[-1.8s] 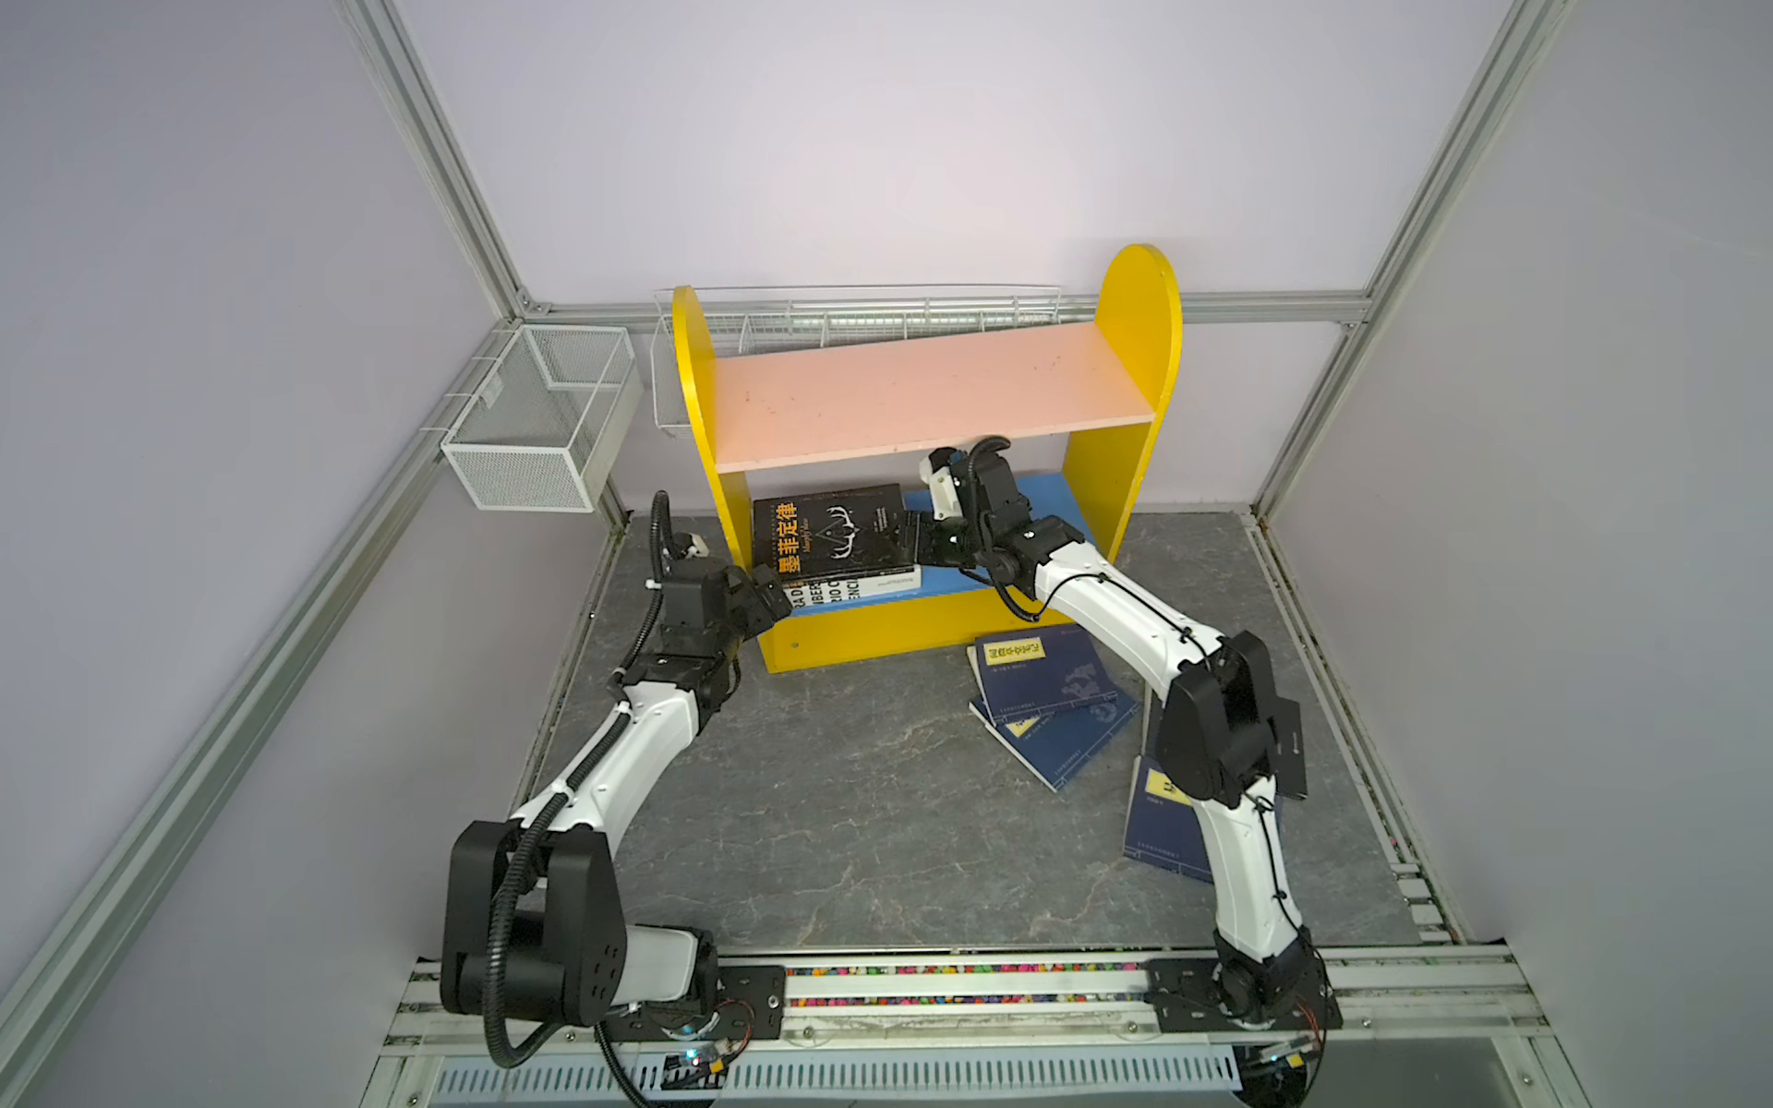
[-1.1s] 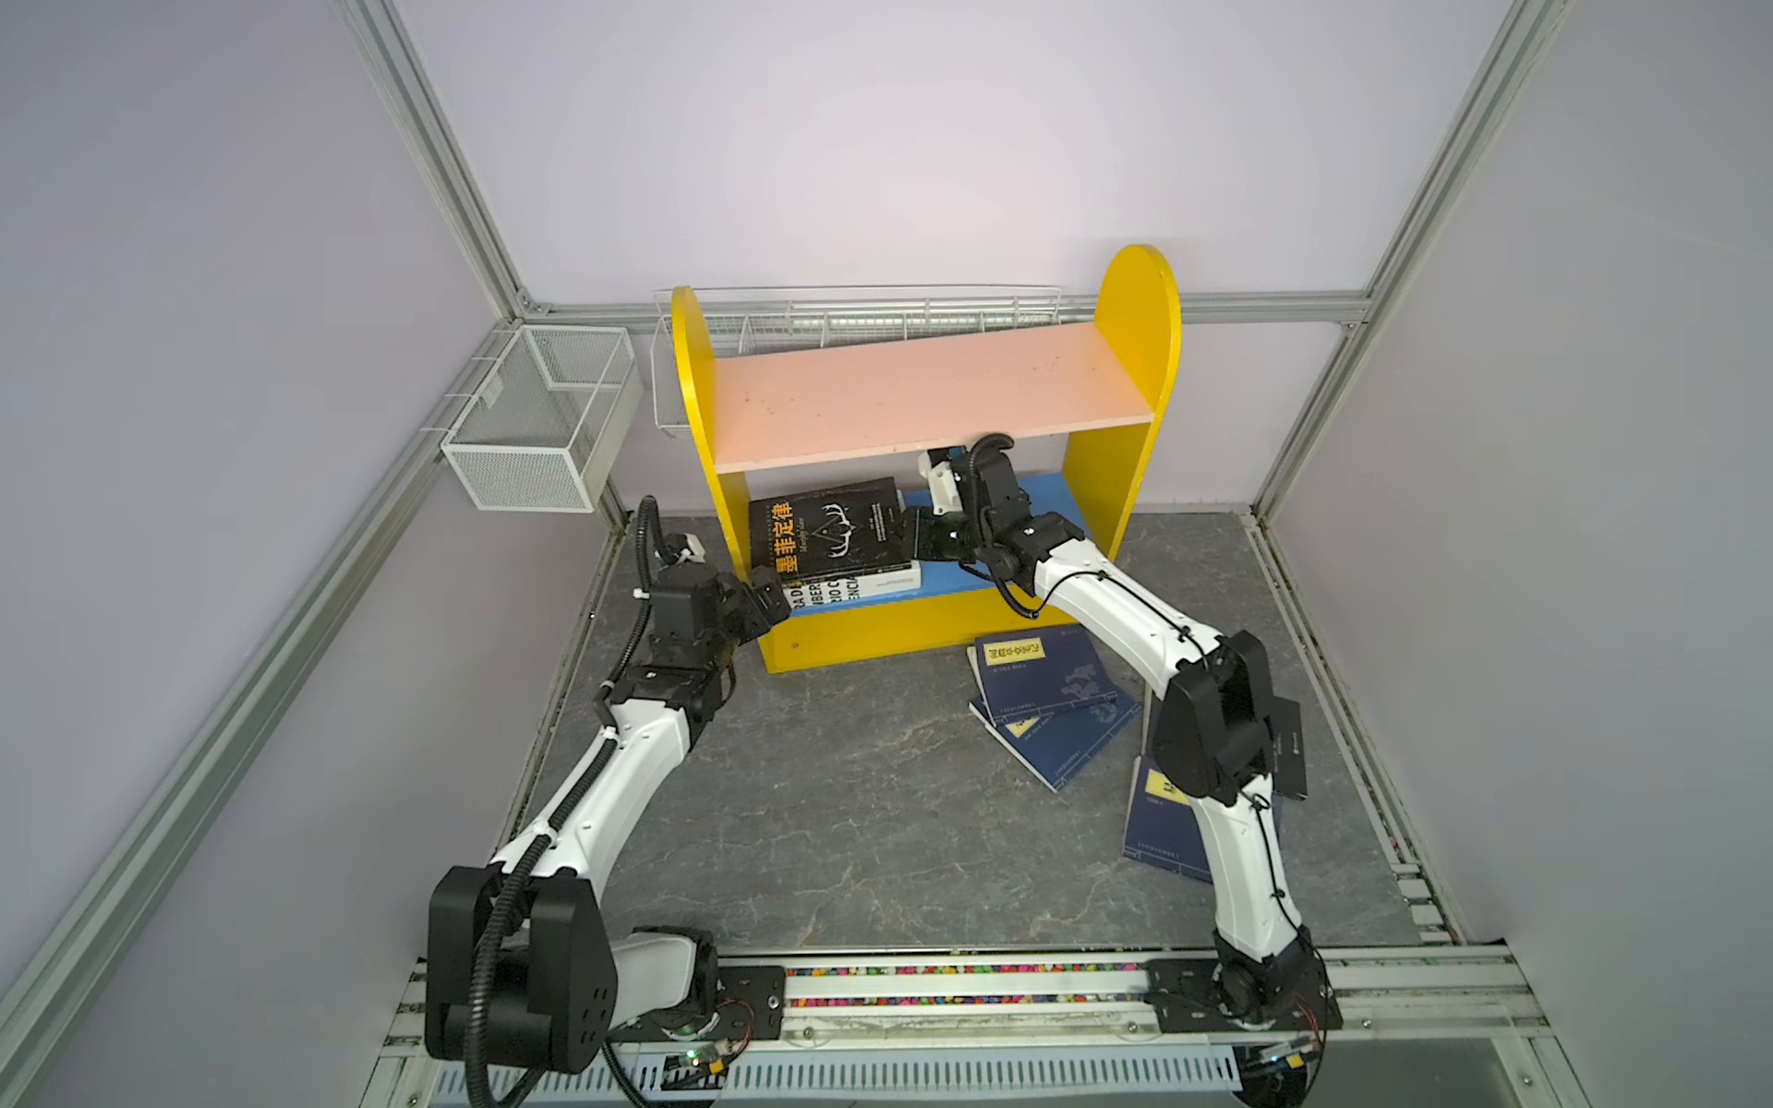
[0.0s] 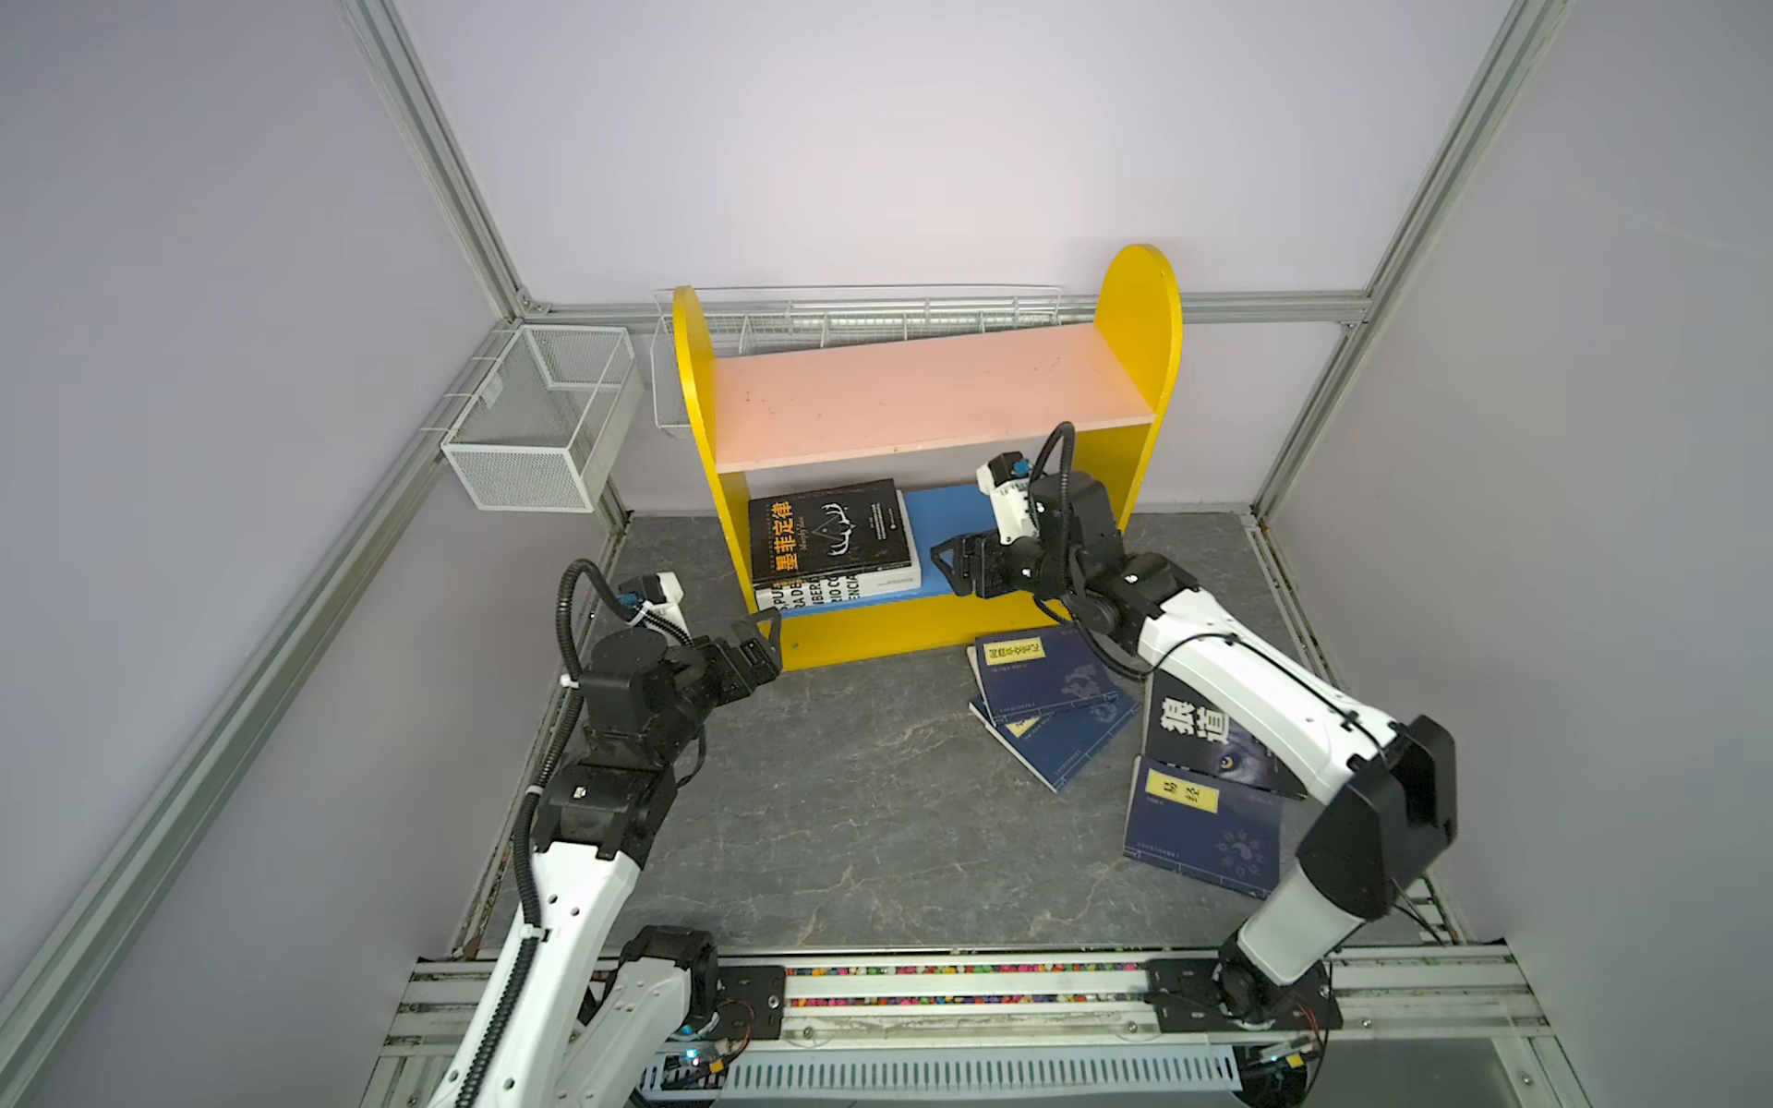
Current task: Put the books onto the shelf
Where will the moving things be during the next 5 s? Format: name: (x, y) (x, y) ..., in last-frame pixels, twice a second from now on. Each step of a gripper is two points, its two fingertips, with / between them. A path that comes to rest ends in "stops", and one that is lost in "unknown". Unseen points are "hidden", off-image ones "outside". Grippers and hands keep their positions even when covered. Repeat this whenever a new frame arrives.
dark wolf cover book: (1224, 731) (1224, 731) (1224, 731) (1224, 731) (1226, 729) (1234, 731) (1238, 722) (1223, 680) (1155, 691) (1072, 739) (1049, 709)
robot's left gripper: (711, 640)/(777, 616) (877, 714)/(940, 711) (1070, 680)/(1135, 695) (1129, 686)/(1188, 697) (1170, 697)/(1225, 704) (1199, 709)/(1222, 712) (1209, 702)/(1214, 703) (1230, 661)/(1235, 663) (1161, 649)/(1165, 652) (1029, 712)/(1033, 714) (995, 679)/(1000, 679)
robot's right gripper: (933, 554)/(981, 544) (1072, 632)/(1138, 636) (1258, 649)/(1311, 692) (1254, 689)/(1298, 742) (1249, 658)/(1282, 708) (1237, 653)/(1267, 701) (1233, 647)/(1262, 698) (1263, 614)/(1296, 668) (1243, 606)/(1274, 656) (1132, 681)/(1160, 720) (1065, 740)/(1094, 780)

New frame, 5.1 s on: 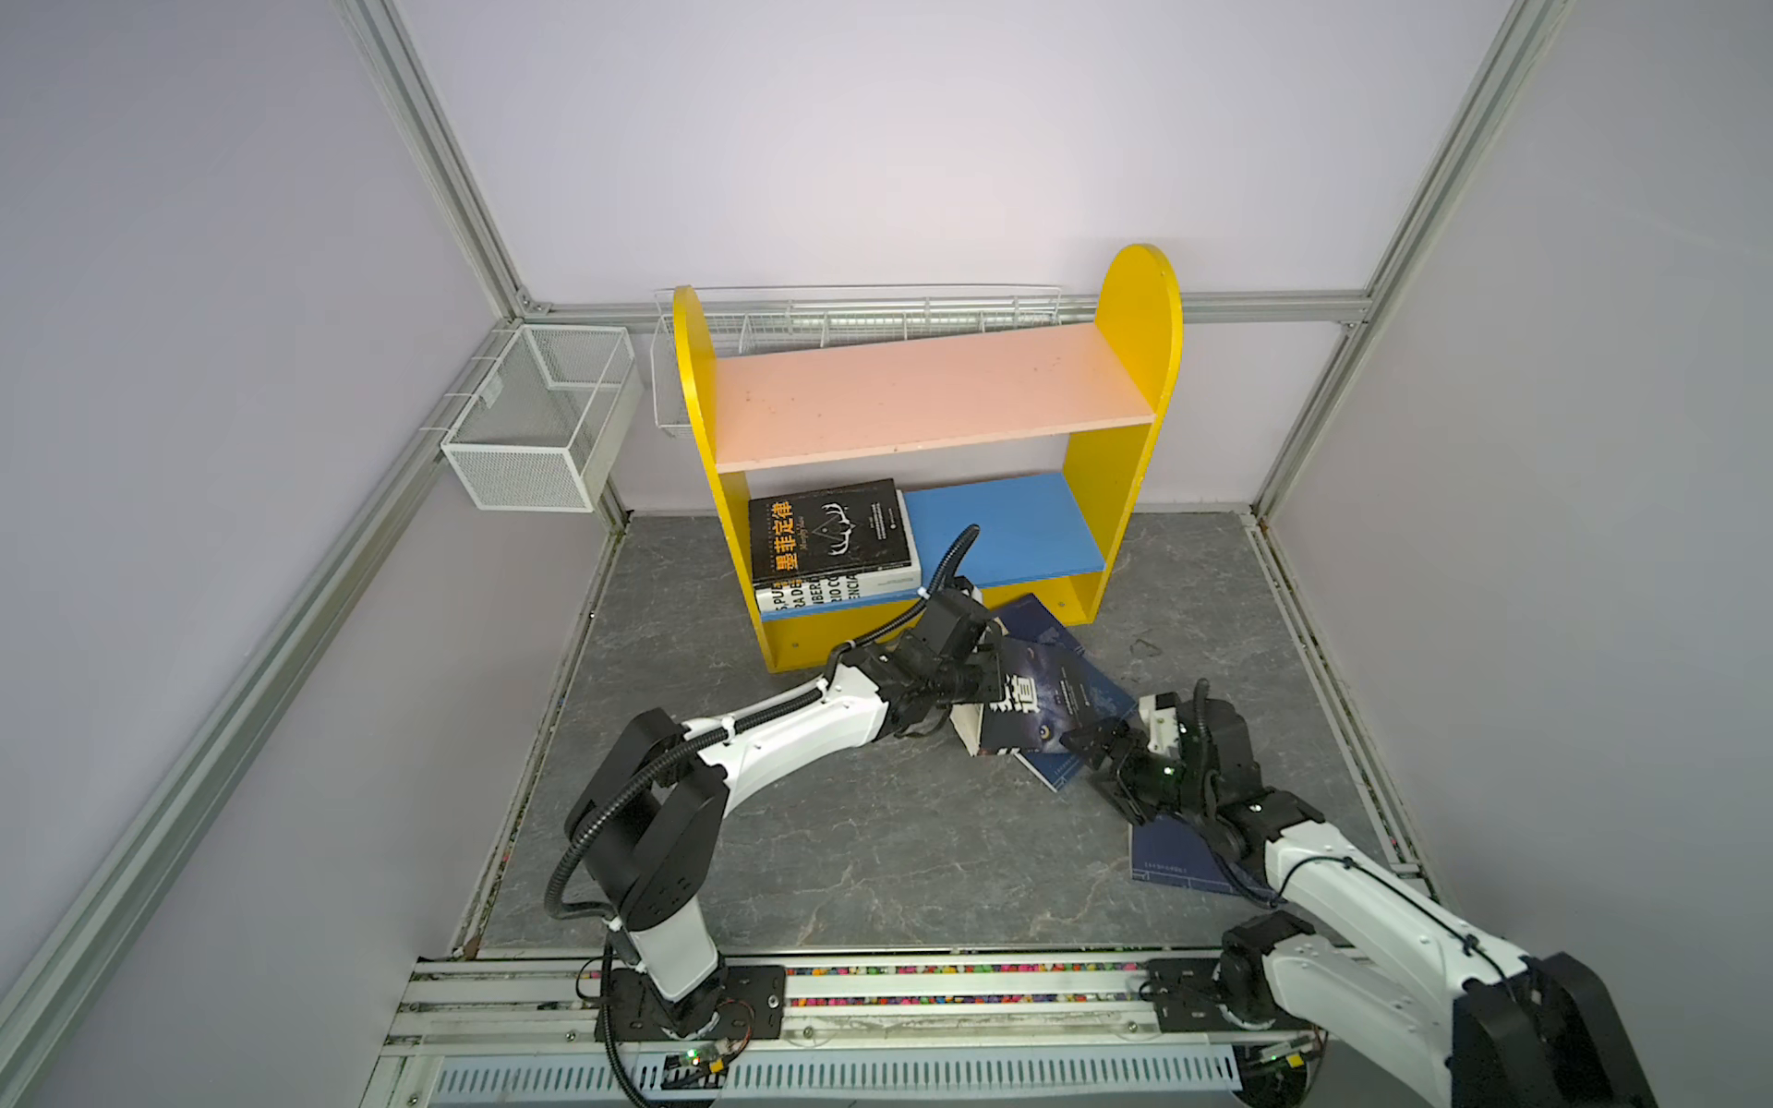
dark wolf cover book: (1047, 698) (1053, 692) (1047, 718) (1052, 715) (1047, 626) (1043, 615) (1037, 614) (1017, 619) (997, 623) (941, 664) (956, 662)
robot's left gripper: (999, 672)/(1003, 672) (1016, 671)/(1020, 670) (992, 718)/(996, 717) (961, 712)/(1003, 702) (938, 725)/(986, 707) (983, 711)/(1006, 683) (1005, 698)/(1012, 673) (1005, 672)/(1005, 668) (954, 650)/(960, 648) (887, 681)/(894, 681) (901, 671)/(908, 672)
robot's right gripper: (1061, 738)/(1089, 778) (1042, 706)/(1062, 753) (1053, 706)/(1062, 728) (1066, 711)/(1070, 718) (1075, 621)/(1079, 627) (1056, 615)/(1060, 620) (1059, 617)/(1063, 623) (1061, 626)/(1065, 633) (1065, 606)/(1091, 630) (1032, 632)/(1033, 629) (1024, 662)/(1039, 661)

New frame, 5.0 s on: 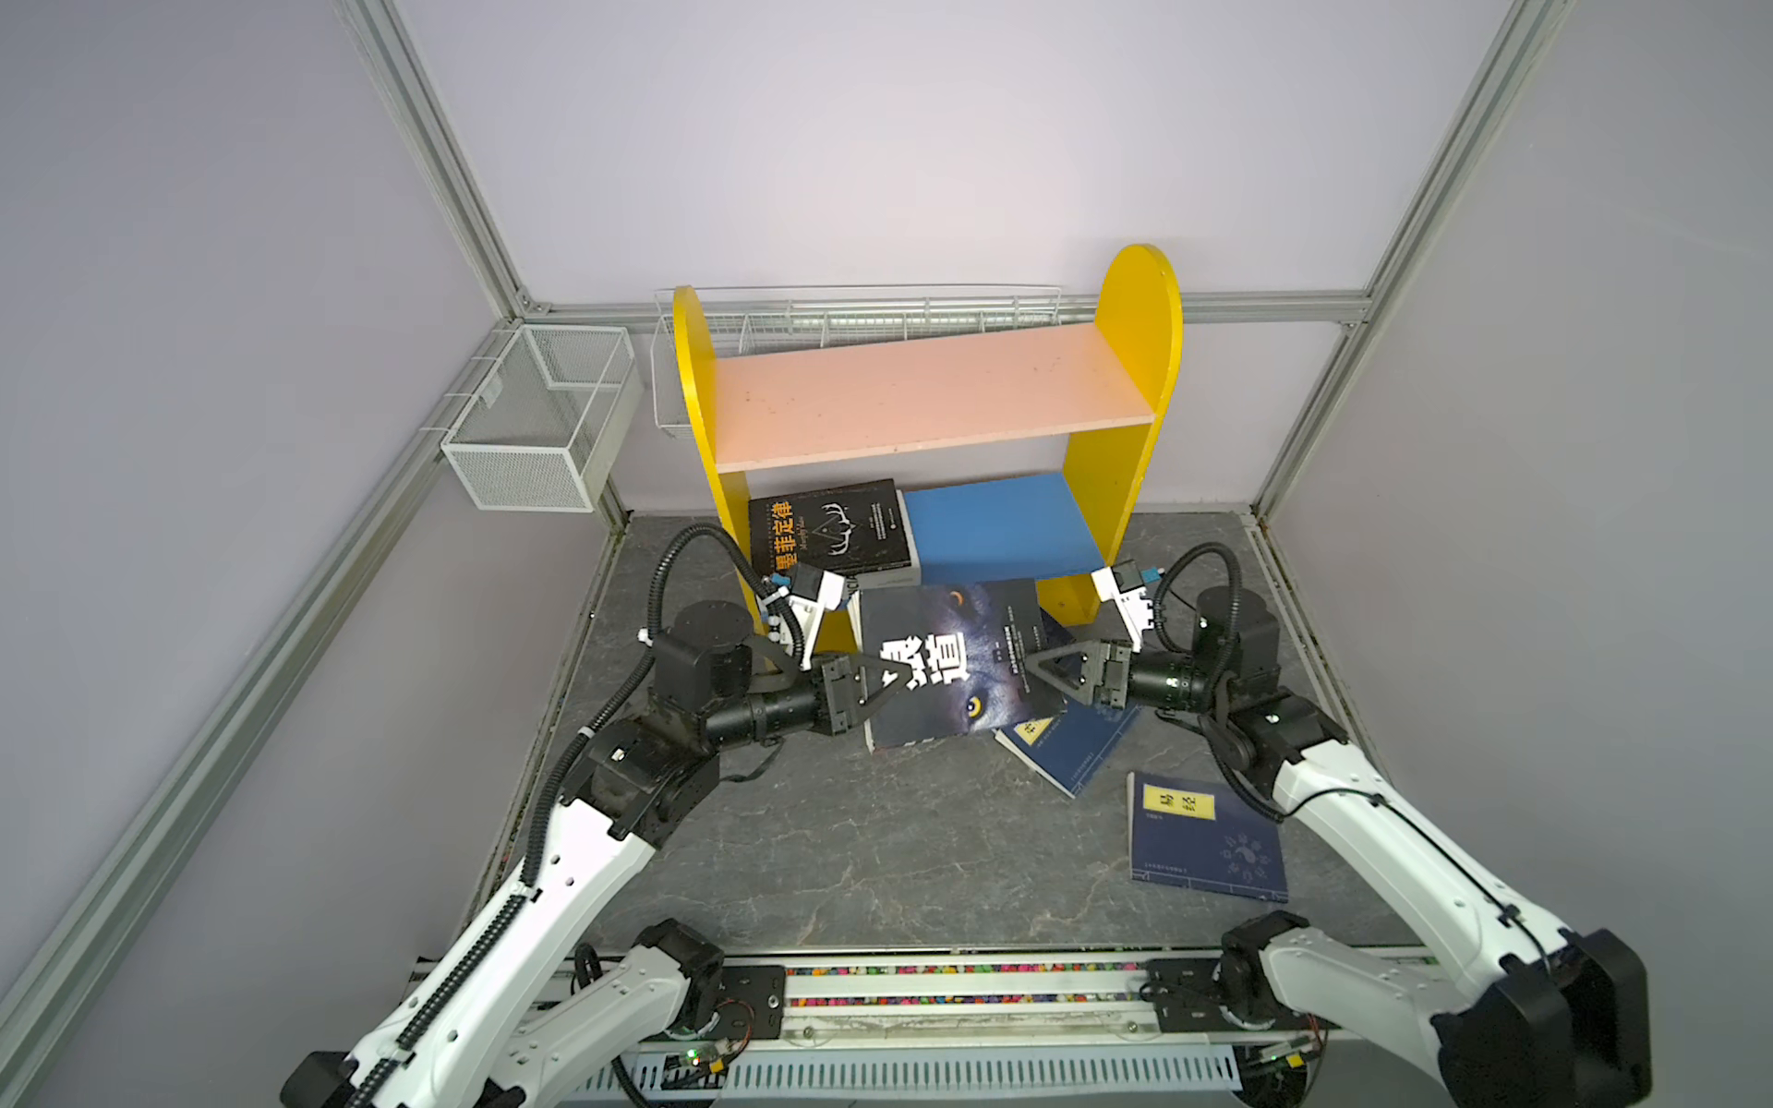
dark wolf cover book: (956, 662) (960, 652) (968, 640) (945, 612) (909, 540) (878, 512) (853, 515) (830, 511) stops
robot's left gripper: (901, 671)/(908, 671) (904, 661)/(911, 662) (906, 649)/(912, 650) (847, 617)/(880, 613) (695, 678)/(763, 656) (675, 687)/(758, 655) (676, 615)/(749, 581) (705, 589)/(772, 560) stops
robot's right gripper: (1024, 662)/(1039, 661) (1020, 670)/(1018, 670) (1023, 676)/(1021, 676) (1000, 644)/(1000, 646) (956, 568)/(956, 572) (924, 536)/(926, 539) (896, 530)/(899, 534) (871, 523)/(873, 526) stops

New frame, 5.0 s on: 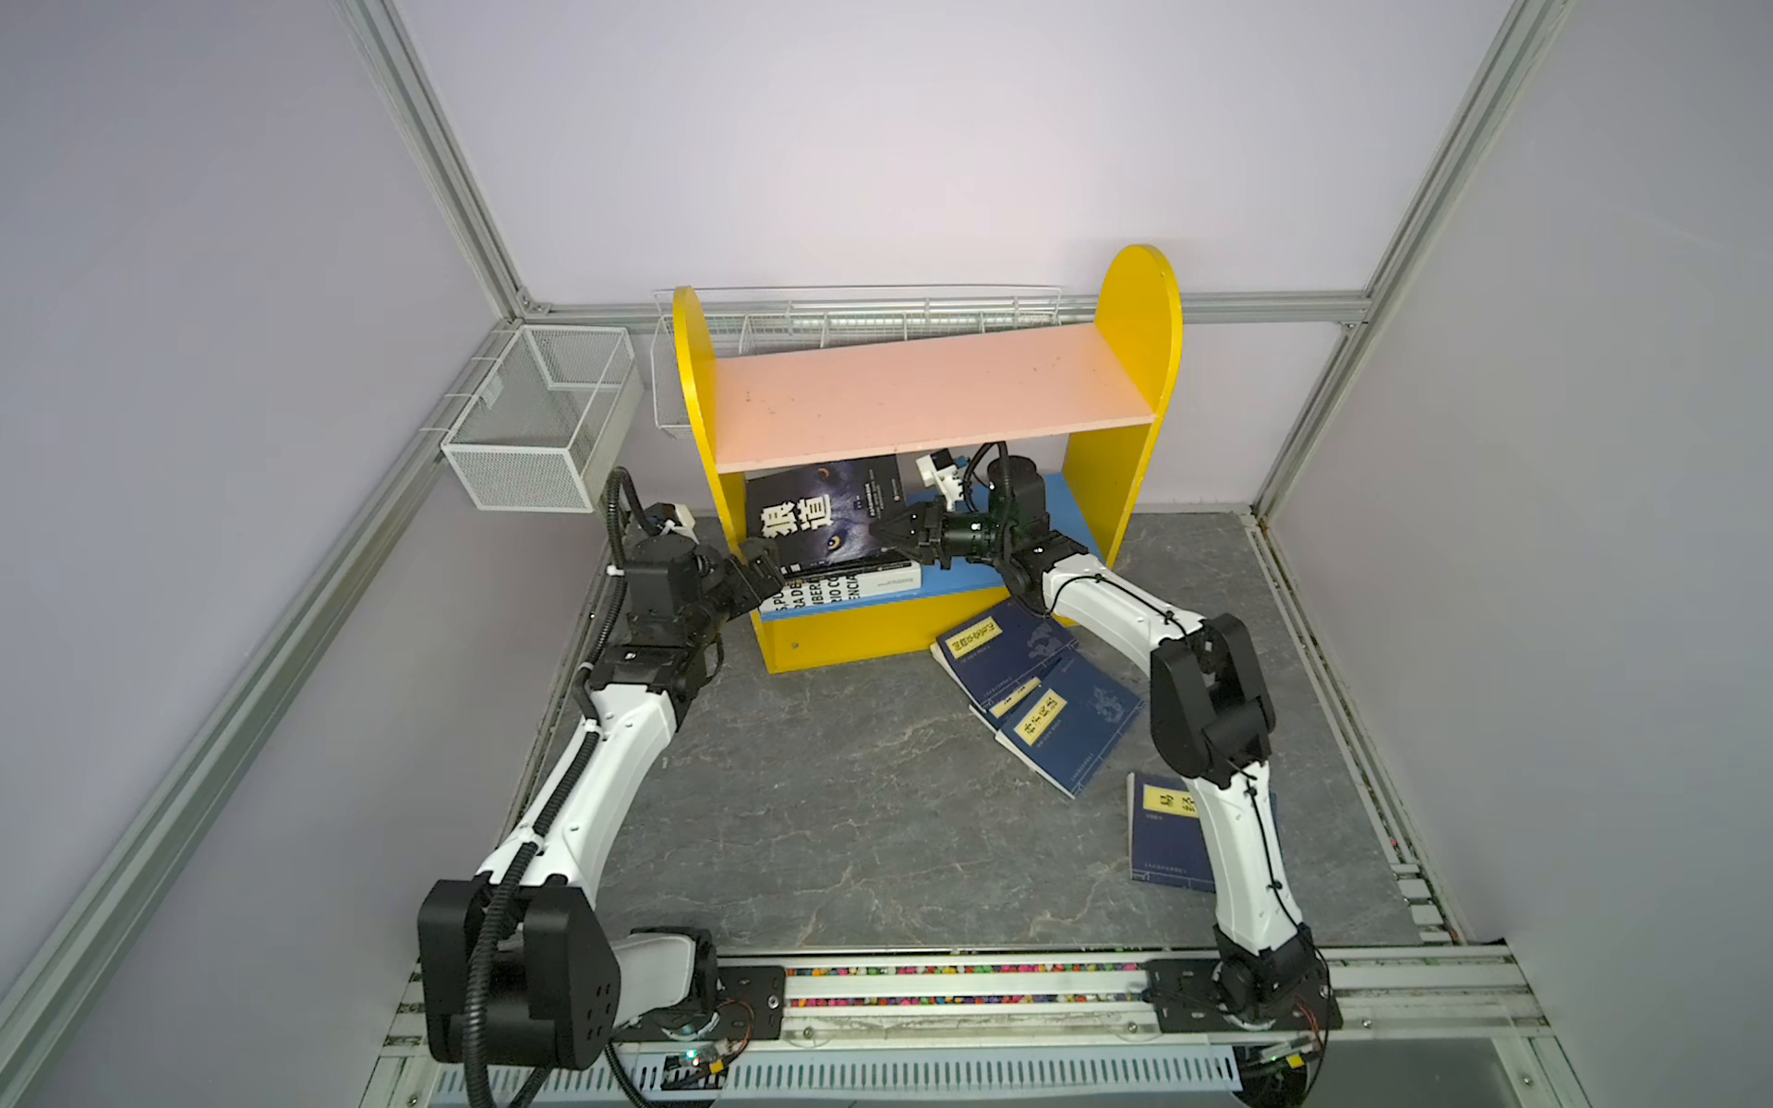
robot's left gripper: (712, 577)/(773, 547) (722, 571)/(781, 541) (724, 583)/(782, 552) (725, 576)/(782, 547) (726, 576)/(784, 546) (725, 572)/(785, 542) (723, 583)/(784, 555) (757, 674)/(814, 654) (903, 768)/(960, 750) (995, 760)/(1043, 729) (1016, 761)/(1061, 725)
robot's right gripper: (870, 529)/(872, 533) (868, 535)/(871, 540) (867, 539)/(870, 543) (868, 530)/(880, 540) (898, 527)/(906, 532) (897, 528)/(903, 532) (893, 526)/(914, 535) (942, 568)/(976, 576) (1027, 657)/(1077, 659) (1081, 648)/(1130, 658) (1067, 662)/(1114, 677)

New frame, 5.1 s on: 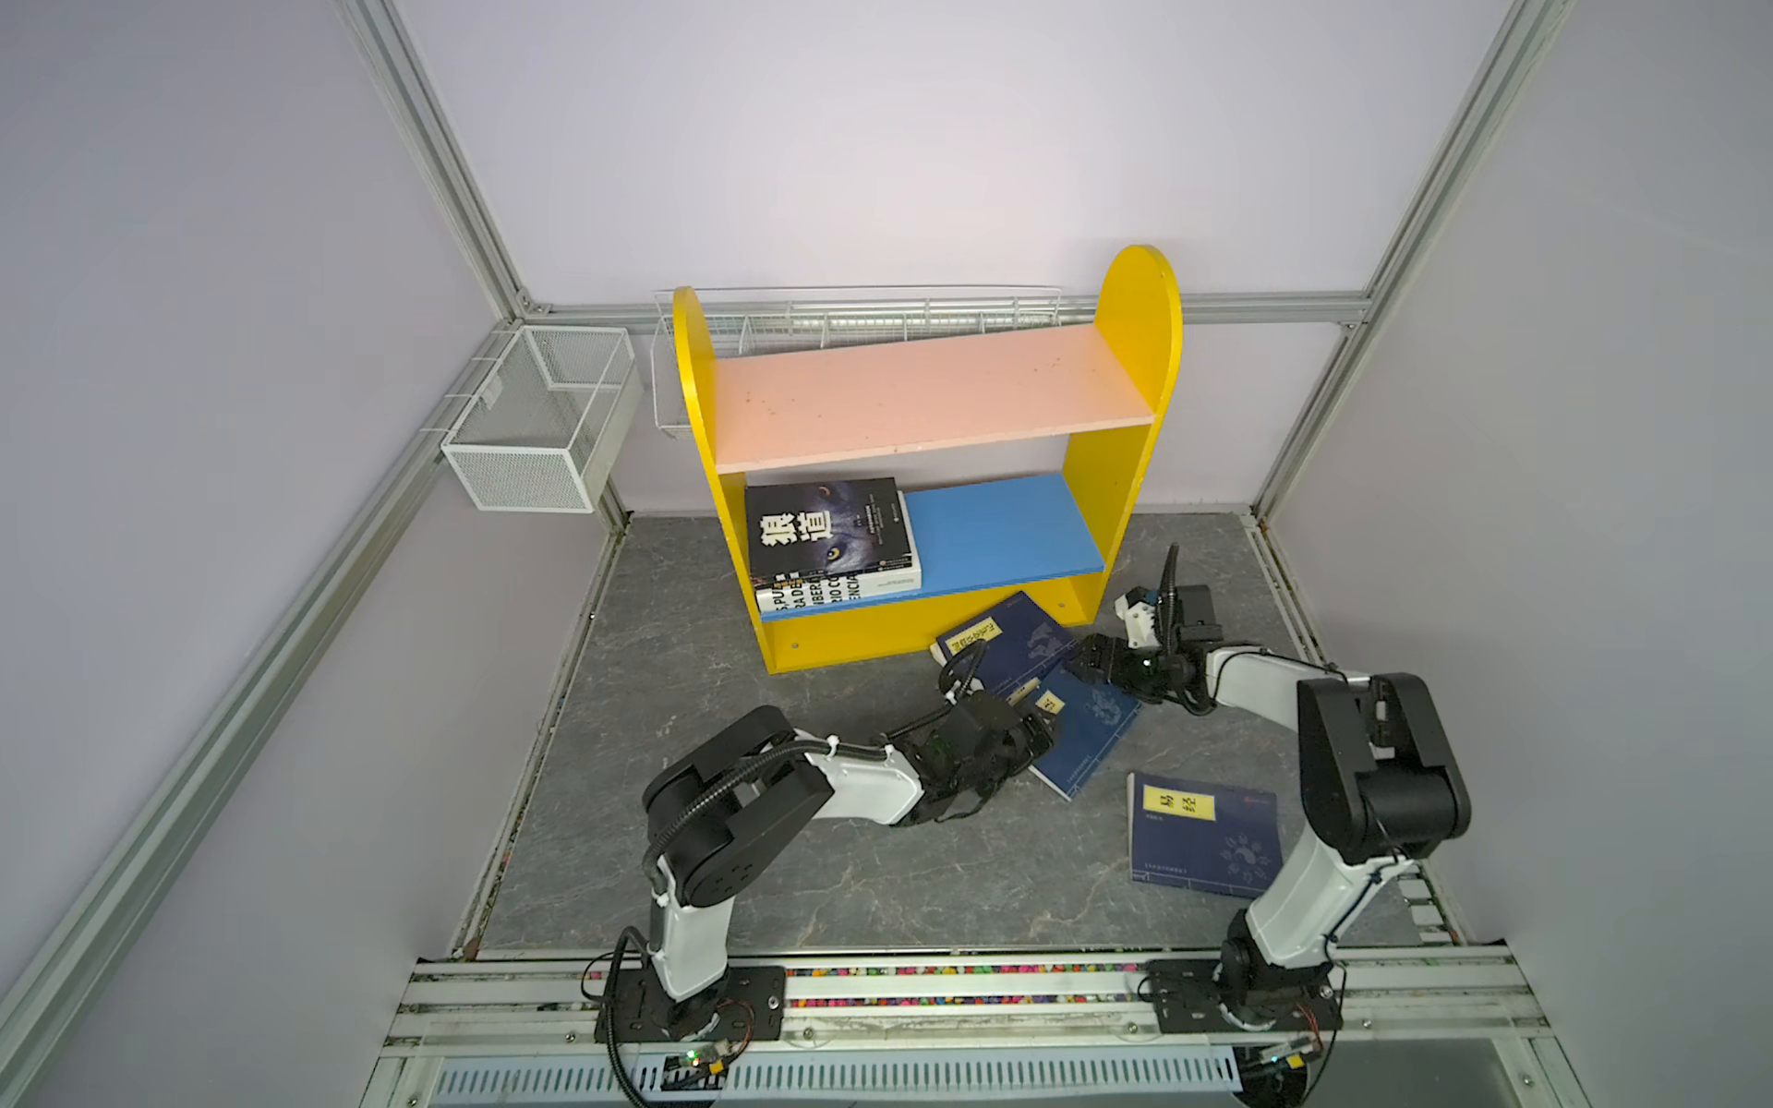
blue book with long label: (1067, 723) (1059, 733) (1047, 743) (1047, 747) (1045, 736) (1041, 738) (1038, 742) (1034, 747) (1029, 742) (1022, 732) (1003, 696)
blue book with yellow label: (1044, 704) (1042, 706) (1036, 712) (1033, 718) (1031, 720) (1028, 721) (1026, 722) (1023, 723) (1016, 724) (1007, 725) (1001, 726)
robot's left gripper: (1017, 761)/(1061, 724) (1011, 760)/(1052, 726) (991, 763)/(1034, 731) (983, 762)/(1031, 732) (985, 746)/(1040, 720) (976, 759)/(1038, 735) (978, 757)/(1046, 738) (979, 756)/(1050, 741) (977, 760)/(1037, 747) (1007, 730)/(1031, 722) (1012, 729)/(1019, 727)
robot's right gripper: (1063, 665)/(1109, 680) (1053, 669)/(1099, 684) (1050, 696)/(1103, 715) (1045, 705)/(1100, 726) (1042, 704)/(1095, 726) (1035, 707)/(1089, 729) (1032, 705)/(1086, 726) (1028, 705)/(1082, 726) (1023, 703)/(1074, 725) (1019, 697)/(1068, 722) (1039, 677)/(1086, 703)

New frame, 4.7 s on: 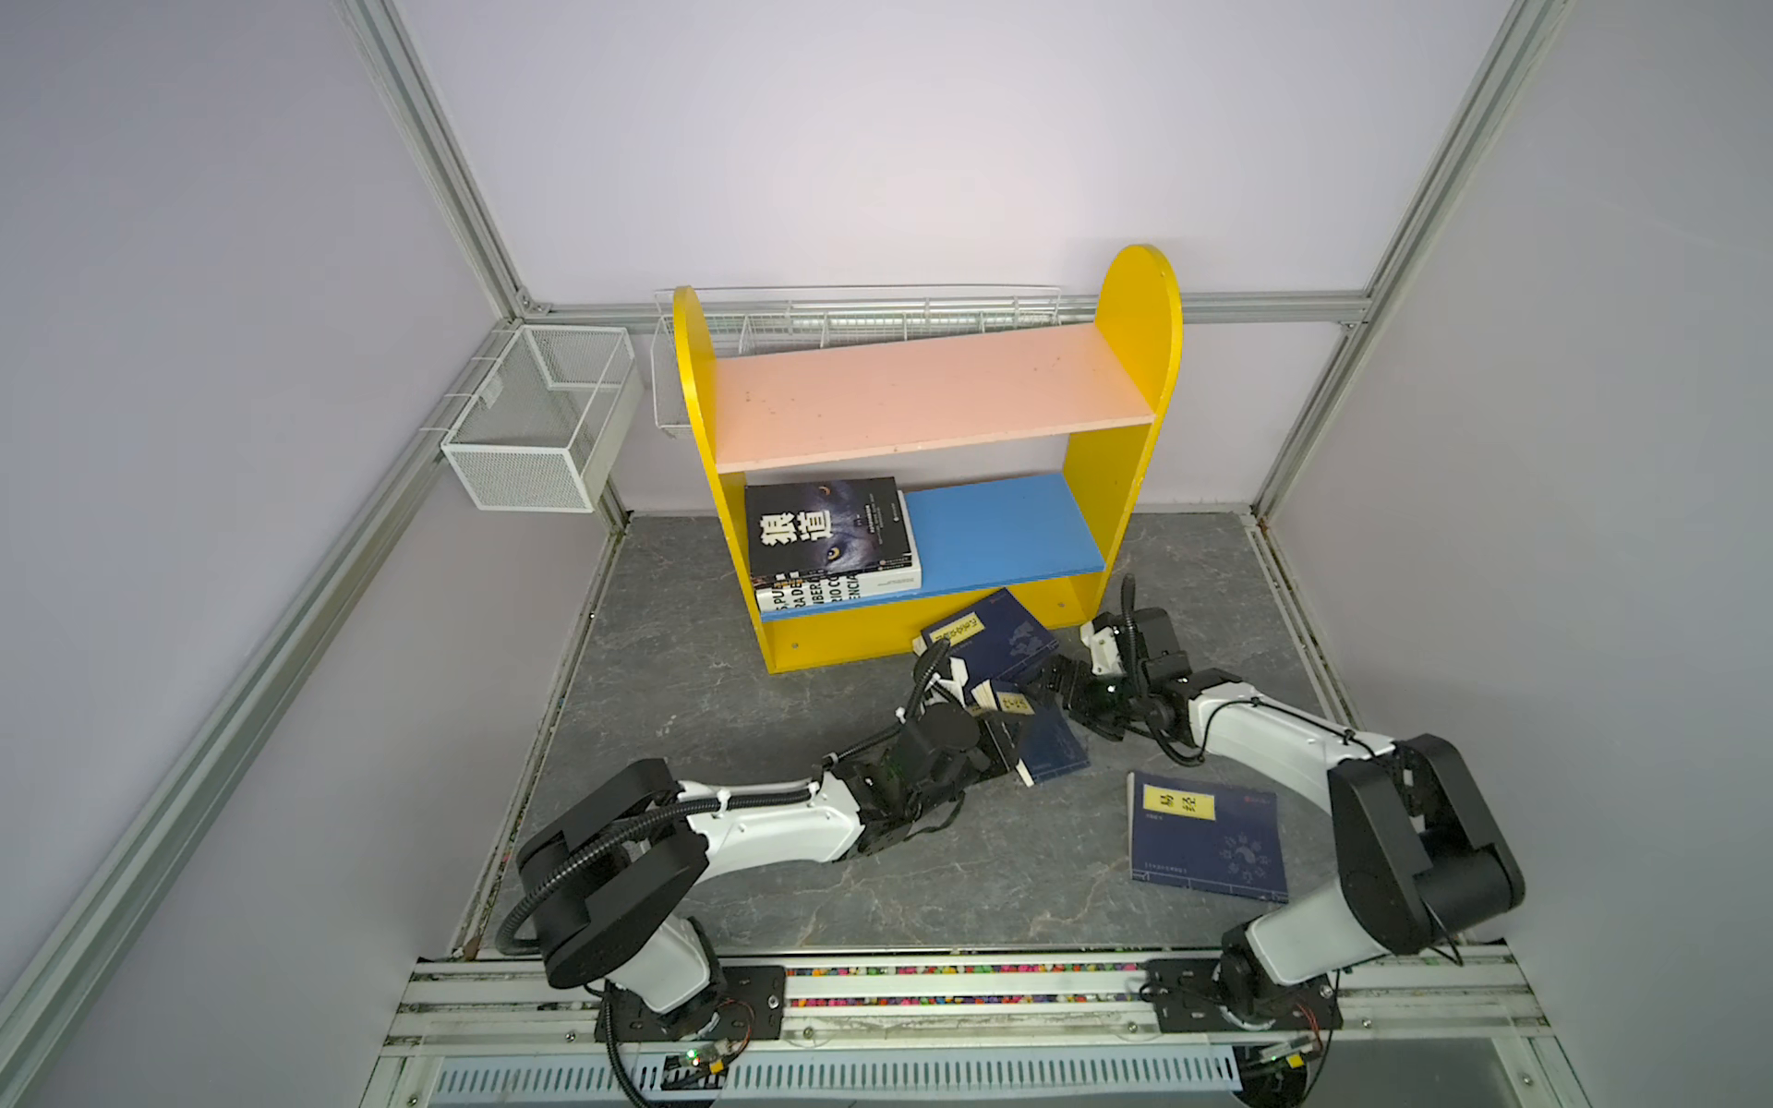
blue book with long label: (1019, 729) (992, 675) (960, 625) (964, 619) (964, 614) (964, 609) (948, 566) (911, 515) (851, 507) (826, 509) (812, 511)
robot's left gripper: (1011, 728)/(1028, 723) (1004, 721)/(1012, 719) (896, 610)/(900, 608) (908, 621)/(910, 620) (908, 613)/(910, 612) (902, 605)/(904, 604) (797, 572)/(842, 562) (656, 637)/(737, 610) (656, 631)/(737, 601) (660, 608)/(728, 572) (672, 598)/(736, 564)
robot's right gripper: (1020, 688)/(1069, 713) (1063, 654)/(1106, 677) (1049, 654)/(1067, 655) (1019, 657)/(1022, 653) (1020, 649)/(1019, 647) (1019, 645)/(1019, 645) (999, 604)/(1000, 605) (956, 543)/(958, 545) (892, 529)/(894, 532) (855, 520)/(858, 522) (852, 516)/(857, 520)

